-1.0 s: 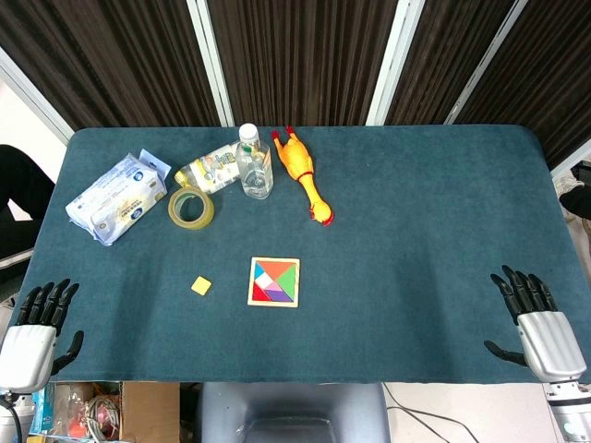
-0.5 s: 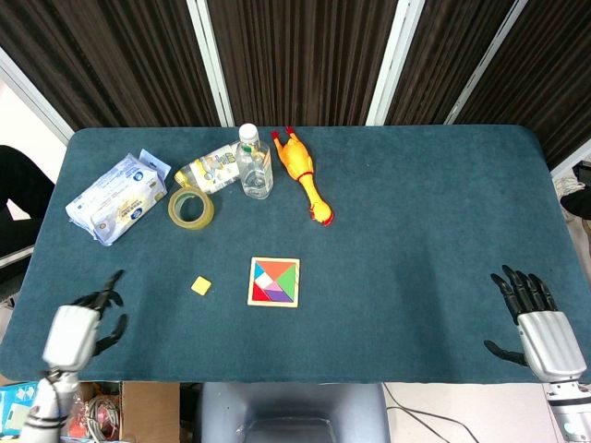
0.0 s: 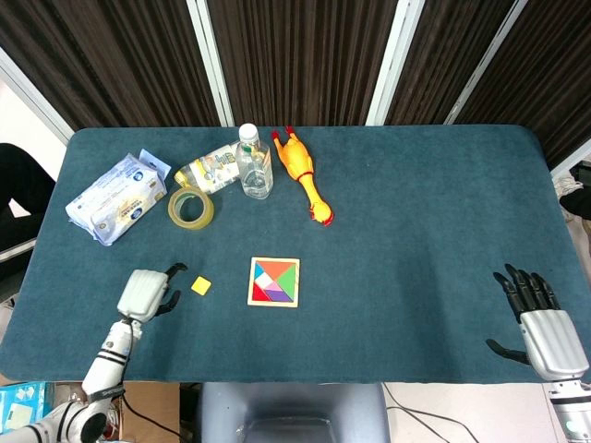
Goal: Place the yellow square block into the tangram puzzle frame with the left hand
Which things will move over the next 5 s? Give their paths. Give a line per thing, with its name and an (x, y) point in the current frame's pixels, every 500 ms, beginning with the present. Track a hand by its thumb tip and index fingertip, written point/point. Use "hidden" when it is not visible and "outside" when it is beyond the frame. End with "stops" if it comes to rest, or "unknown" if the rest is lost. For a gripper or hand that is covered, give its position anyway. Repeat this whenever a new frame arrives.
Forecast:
yellow square block: (201, 286) (201, 286) (201, 287) (203, 287) (216, 284) (249, 281) (264, 278) stops
left robot hand: (178, 292)/(187, 268) (199, 294)/(212, 270) (196, 298)/(208, 278) (198, 296)/(208, 276) (212, 293)/(221, 272) (243, 291)/(255, 268) (260, 287)/(273, 264) stops

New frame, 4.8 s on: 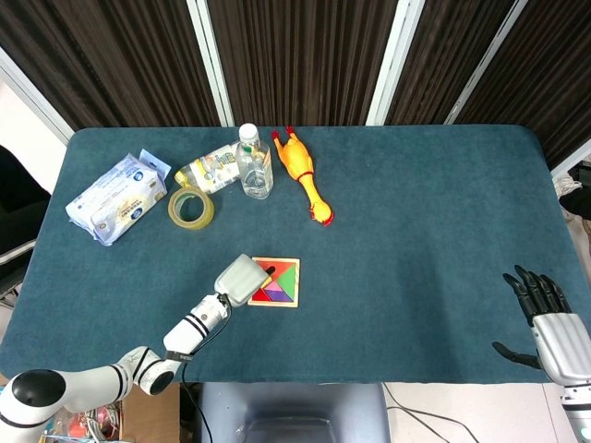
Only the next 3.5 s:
left robot hand: (259, 287)/(274, 269) (260, 287)/(275, 269) (260, 288)/(275, 269) (260, 289)/(276, 269) (252, 288)/(270, 267) (243, 291)/(262, 270) (243, 293)/(261, 272) (219, 290)/(240, 260)

